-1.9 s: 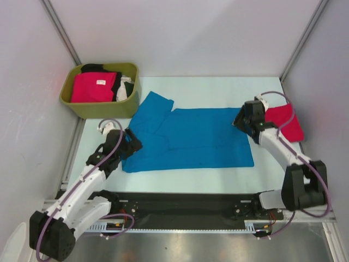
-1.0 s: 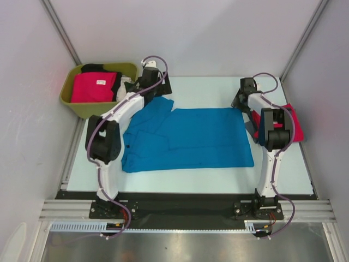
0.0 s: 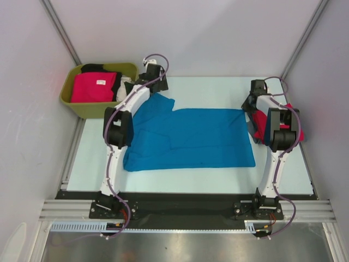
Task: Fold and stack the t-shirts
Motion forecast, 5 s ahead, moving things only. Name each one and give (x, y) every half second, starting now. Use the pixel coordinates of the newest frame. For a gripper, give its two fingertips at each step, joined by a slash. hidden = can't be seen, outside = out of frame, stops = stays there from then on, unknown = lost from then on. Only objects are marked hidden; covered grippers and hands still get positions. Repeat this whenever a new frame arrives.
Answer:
robot's left gripper: (149, 90)/(163, 87) (149, 92)/(162, 89) (152, 91)/(161, 87) (151, 93)/(160, 89) (153, 98)/(165, 98) (152, 100)/(159, 99) (156, 99)/(156, 99) (162, 94)/(162, 94) (156, 94)/(156, 94) (154, 102)/(154, 102) (145, 114)/(145, 114)
robot's right gripper: (246, 111)/(246, 111) (249, 113)/(249, 113) (249, 113)/(249, 113) (249, 113)/(249, 113) (249, 114)/(249, 114) (249, 113)/(249, 113) (249, 113)/(249, 113) (250, 112)/(250, 112) (251, 109)/(251, 109) (250, 120)/(250, 120) (251, 127)/(251, 127)

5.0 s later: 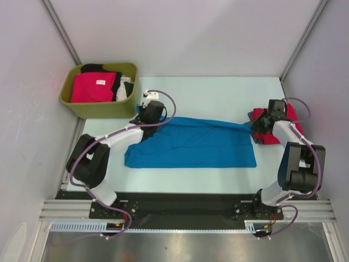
robot's left gripper: (144, 115)/(144, 115) (145, 124)/(145, 124) (135, 135)/(147, 133) (137, 132)/(151, 129) (141, 126)/(152, 124) (136, 130)/(145, 127) (132, 133)/(141, 131) (129, 136)/(139, 133) (125, 139)/(135, 133) (122, 144)/(131, 137) (120, 144)/(130, 137)
robot's right gripper: (252, 127)/(252, 127) (254, 133)/(254, 133) (255, 135)/(260, 140) (229, 123)/(234, 126) (177, 124)/(181, 125) (164, 135)/(168, 136) (167, 150)/(170, 150) (164, 152)/(168, 153) (155, 150)/(160, 153) stops

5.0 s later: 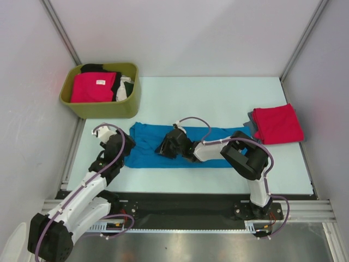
robot's left gripper: (120, 144)/(130, 137) (121, 144)/(131, 137) (123, 146)/(133, 140) (123, 146)/(133, 139) (123, 146)/(133, 139) (124, 146)/(134, 140) (129, 144)/(140, 139) (136, 147)/(143, 144) (140, 150)/(142, 149) (142, 147)/(142, 147) (144, 153)/(145, 153)
robot's right gripper: (156, 151)/(159, 153) (161, 153)/(161, 153) (157, 149)/(161, 150) (156, 151)/(163, 153) (156, 151)/(161, 151) (162, 152)/(162, 152) (169, 157)/(169, 157) (169, 155)/(169, 155) (167, 154)/(167, 154) (169, 152)/(169, 152) (171, 152)/(171, 153)

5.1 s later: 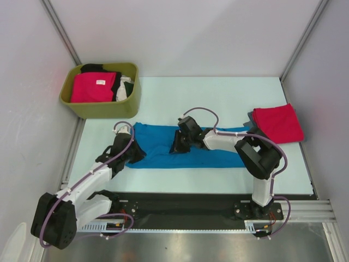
robot's left gripper: (144, 154)/(145, 154) (142, 155)/(142, 154) (142, 156)/(142, 156) (141, 154)/(142, 153) (138, 160)/(146, 155) (142, 156)/(148, 153) (142, 157)/(148, 154) (142, 160)/(147, 157) (147, 158)/(147, 158) (148, 154)/(148, 154) (146, 161)/(146, 161)

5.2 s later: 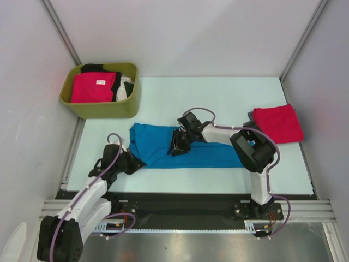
blue t-shirt: (190, 147) (190, 147) (190, 147) (190, 147) (191, 148) (197, 148) (202, 144) (202, 139) (202, 139) (202, 139) (203, 136)
robot's left gripper: (145, 164)/(145, 164) (135, 165)/(145, 158) (142, 165)/(153, 159) (140, 166)/(150, 160) (143, 162)/(153, 158) (163, 139)/(171, 137) (183, 106)/(191, 104) (174, 94)/(181, 89) (171, 98)/(177, 94) (169, 99)/(176, 94) (178, 92)/(178, 92)
robot's right gripper: (169, 154)/(173, 155) (193, 143)/(196, 144) (230, 158)/(230, 158) (229, 163)/(229, 163) (222, 166)/(222, 166) (194, 175)/(194, 175) (181, 157)/(185, 157) (213, 118)/(219, 122) (211, 106)/(216, 110) (209, 96)/(215, 100) (214, 95)/(214, 95)

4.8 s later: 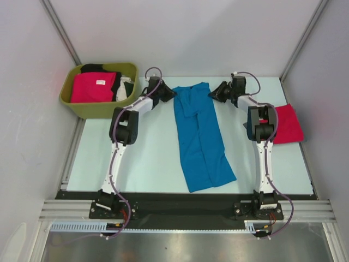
blue t-shirt: (202, 139) (204, 131) stops
robot's left gripper: (176, 95)/(177, 94) (177, 87)/(182, 80) (185, 85)/(188, 83) (190, 86)/(195, 83) (191, 90)/(195, 86) (191, 95)/(193, 94) (192, 97)/(192, 97) (190, 93)/(191, 93) (185, 90)/(191, 86) (178, 92)/(187, 84) (162, 104)/(174, 96)
robot's right gripper: (209, 96)/(210, 97) (224, 94)/(224, 94) (222, 93)/(223, 94) (222, 93)/(223, 94) (222, 94)/(223, 95) (222, 94)/(223, 95) (223, 94)/(223, 95) (222, 93)/(224, 96) (219, 90)/(221, 92) (220, 86)/(223, 90) (222, 108)/(226, 112)

